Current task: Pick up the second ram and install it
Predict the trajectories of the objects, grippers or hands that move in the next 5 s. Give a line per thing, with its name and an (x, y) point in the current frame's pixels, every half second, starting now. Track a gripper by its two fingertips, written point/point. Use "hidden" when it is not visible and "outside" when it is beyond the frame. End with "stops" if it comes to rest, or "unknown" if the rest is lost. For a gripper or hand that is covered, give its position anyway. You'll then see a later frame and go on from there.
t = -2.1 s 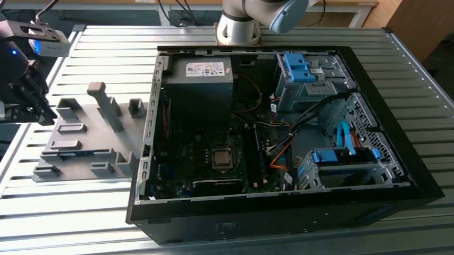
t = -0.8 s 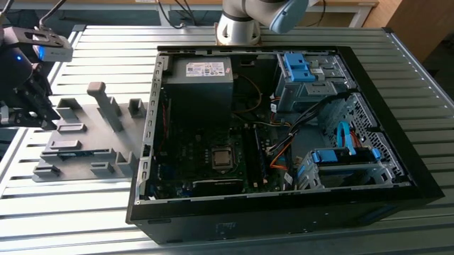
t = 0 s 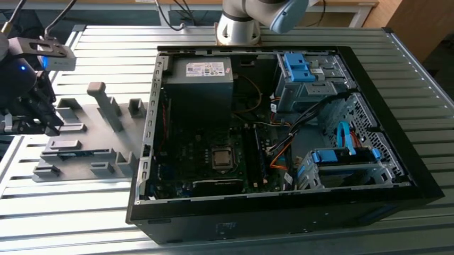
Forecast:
gripper: (59, 126)/(56, 135) (60, 127)/(57, 136) (61, 131)/(58, 140) (63, 134)/(60, 143) (65, 137)/(62, 146) (67, 140)/(64, 149) (69, 142)/(66, 150) (70, 143)/(67, 152) stops

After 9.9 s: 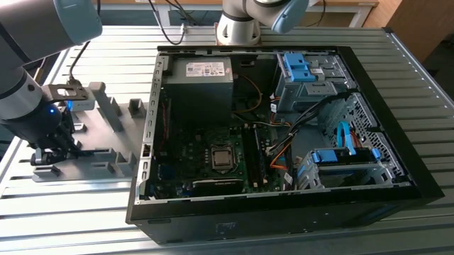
green RAM stick: (77, 154) (77, 154) (77, 154) (77, 154) (77, 154) (77, 154) (77, 154) (76, 153) (74, 151) (73, 149) (72, 147)

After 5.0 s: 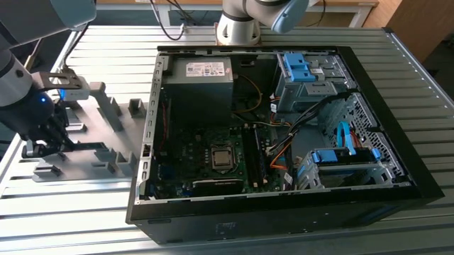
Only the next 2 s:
green RAM stick: (72, 147) (69, 144) (66, 142) (63, 139) (61, 136)
gripper: (70, 148)/(69, 150) (67, 146)/(67, 147) (65, 143)/(64, 145) (62, 140)/(61, 142) (59, 137)/(58, 139)

